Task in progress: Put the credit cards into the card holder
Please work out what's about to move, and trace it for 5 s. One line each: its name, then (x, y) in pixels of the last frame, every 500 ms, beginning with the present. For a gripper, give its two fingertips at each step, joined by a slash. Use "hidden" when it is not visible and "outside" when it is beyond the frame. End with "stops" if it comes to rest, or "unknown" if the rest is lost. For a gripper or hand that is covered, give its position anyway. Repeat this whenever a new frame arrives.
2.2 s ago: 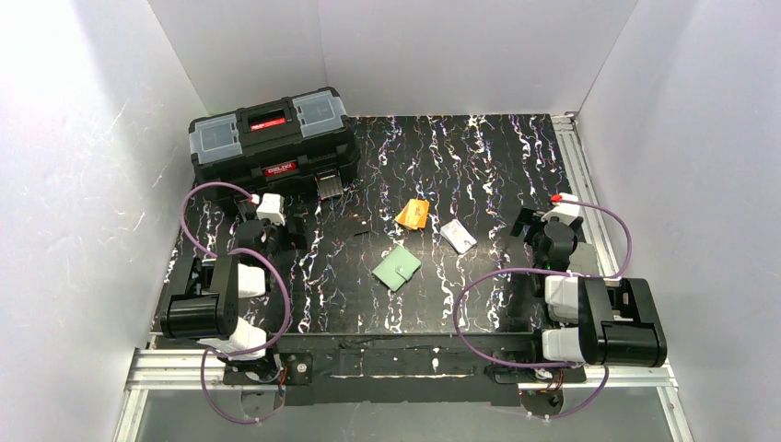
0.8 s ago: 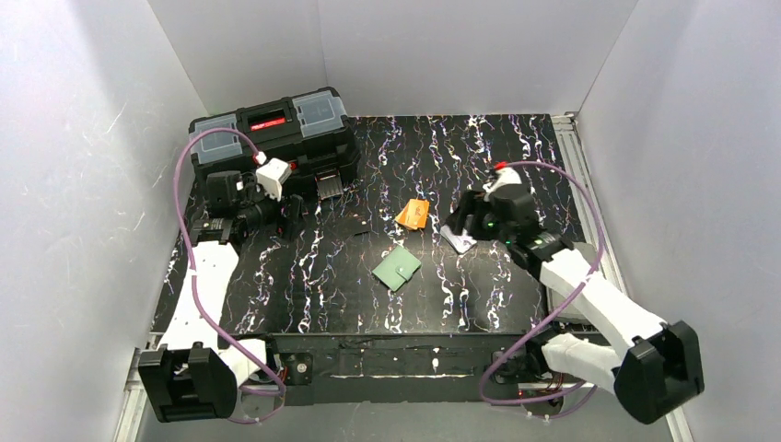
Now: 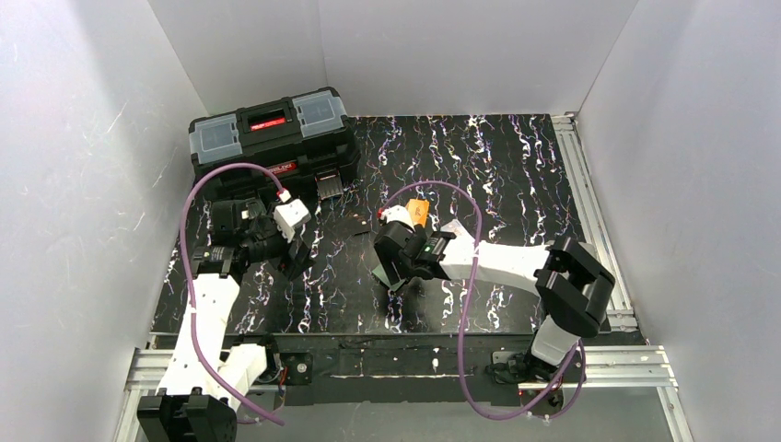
green card holder: (397, 267) (397, 267) (394, 270) (388, 280) (378, 270) (375, 259) (374, 250) (378, 251) (376, 241) (368, 225) (365, 219)
robot's left gripper: (298, 231)/(314, 258) (298, 230)/(314, 257) (307, 234)/(319, 262) (333, 249)/(337, 279) (351, 237)/(356, 270) (363, 243)/(366, 273) (367, 245)/(369, 269) (370, 255)/(370, 255) (372, 256)/(372, 257) (364, 235)/(364, 236) (358, 225)/(359, 226)
robot's right gripper: (393, 271)/(419, 260) (392, 275)/(409, 266) (396, 272)/(402, 269) (393, 283)/(393, 283) (386, 280)/(386, 280) (384, 268)/(384, 268) (380, 259)/(380, 259) (381, 259)/(381, 259) (385, 263)/(385, 263) (393, 276)/(393, 276) (365, 260)/(385, 235)

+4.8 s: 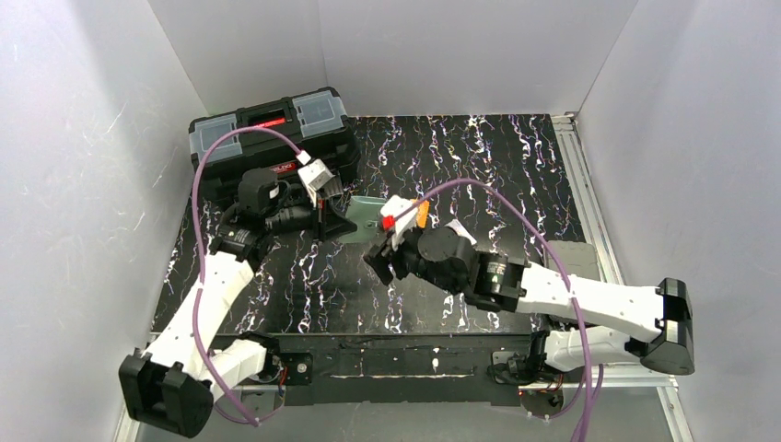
green card holder: (364, 220) (367, 217) (371, 215) (373, 212) (374, 211) (375, 215) (380, 217) (384, 219) (389, 226) (388, 235) (391, 242)
robot's left gripper: (357, 225)/(357, 225) (357, 220)/(357, 221) (367, 219)/(367, 219) (369, 218)/(369, 219) (367, 220)/(368, 221) (369, 230)/(370, 231) (371, 227)/(371, 228) (373, 226)/(373, 227) (374, 226)/(374, 226) (374, 229)/(374, 229) (382, 243)/(382, 244)
robot's right gripper: (364, 254)/(385, 232) (379, 230)/(398, 225) (376, 218)/(391, 220) (382, 206)/(395, 212) (377, 202)/(388, 209) (383, 211)/(394, 218) (383, 212)/(389, 217) (387, 216)/(387, 216) (403, 224)/(403, 224) (411, 223)/(420, 223) (419, 239)/(440, 223)

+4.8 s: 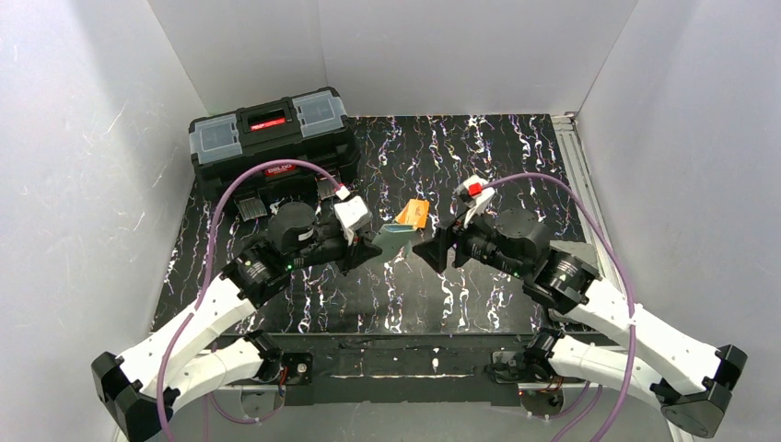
green card holder: (390, 242) (391, 243) (392, 244) (393, 246) (398, 254) (414, 277) (400, 285) (389, 284) (391, 285) (391, 286) (388, 292)
robot's left gripper: (383, 248)/(383, 249) (387, 255)/(388, 256) (387, 252)/(387, 252) (386, 255)/(387, 255) (375, 247)/(390, 273) (368, 244)/(384, 273) (365, 254)/(375, 291) (379, 259)/(390, 294) (392, 269)/(401, 305) (382, 263)/(391, 285) (383, 289)/(383, 290)
robot's right gripper: (412, 246)/(434, 230) (404, 261)/(425, 251) (405, 258)/(421, 252) (410, 253)/(416, 251) (414, 259)/(414, 258) (418, 280)/(418, 280) (399, 270)/(399, 270) (398, 265)/(398, 264) (404, 270)/(404, 270) (405, 274)/(405, 274) (394, 299)/(394, 299)

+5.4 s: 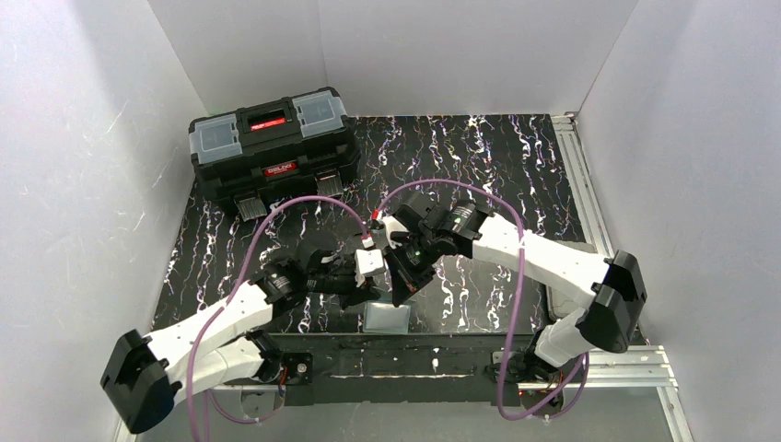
robot's left gripper: (383, 295)/(383, 296) (376, 270)/(381, 305) (381, 286)/(374, 324) (379, 297)/(366, 333) (385, 291)/(374, 324) (400, 291)/(390, 326) (403, 287)/(395, 320) (404, 289)/(396, 320) (400, 287)/(394, 319) (397, 281)/(392, 315) (383, 255)/(388, 293)
robot's right gripper: (394, 304)/(394, 304) (398, 307)/(398, 307) (410, 307)/(410, 307) (419, 318)/(419, 318) (416, 322)/(417, 322) (415, 320)/(416, 320) (415, 324)/(417, 324) (408, 311)/(420, 307) (407, 318)/(408, 318) (407, 326)/(407, 326) (410, 320)/(413, 320)

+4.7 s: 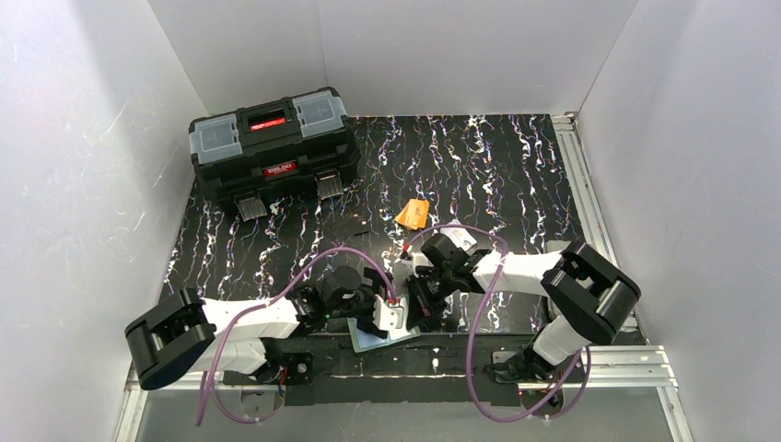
robot's left gripper: (396, 281)/(392, 314) (382, 252)/(387, 290) (352, 210)/(369, 245) (322, 206)/(343, 233) (322, 199)/(340, 220) (327, 201)/(344, 220) (331, 198)/(345, 218) (331, 197)/(346, 218) (331, 188)/(348, 215) (344, 191)/(352, 220) (349, 213)/(348, 240)
robot's right gripper: (407, 326)/(407, 326) (410, 319)/(414, 318) (404, 267)/(419, 263) (384, 248)/(414, 243) (363, 221)/(385, 224) (357, 223)/(375, 228) (356, 224)/(367, 229) (363, 233)/(365, 234) (368, 237)/(368, 237) (368, 229)/(368, 229) (373, 242)/(373, 242)

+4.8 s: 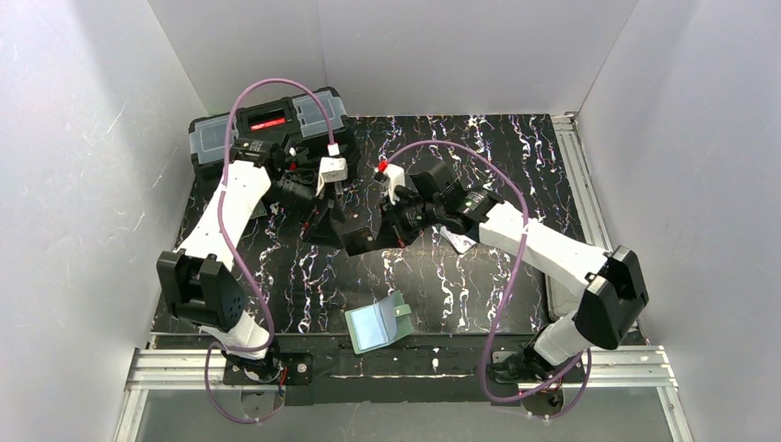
black credit card: (359, 242) (356, 241) (355, 241) (362, 221) (369, 200) (369, 199) (368, 202) (368, 203) (379, 263) (392, 317) (403, 316)
robot's left gripper: (349, 218)/(346, 245) (353, 238)/(349, 256) (354, 246)/(354, 246) (364, 220)/(364, 220) (371, 210)/(371, 210) (370, 210)/(370, 210) (370, 214)/(370, 214) (365, 218)/(367, 231) (341, 257)/(346, 282) (336, 280)/(334, 310) (356, 307)/(343, 332)
robot's right gripper: (374, 245)/(374, 245) (370, 245)/(370, 245) (368, 242)/(369, 242) (380, 235)/(400, 211) (373, 226)/(384, 207) (373, 212)/(381, 199) (369, 202)/(370, 200) (371, 209)/(371, 209) (383, 305)/(383, 305) (396, 317)/(396, 317) (402, 312)/(402, 312)

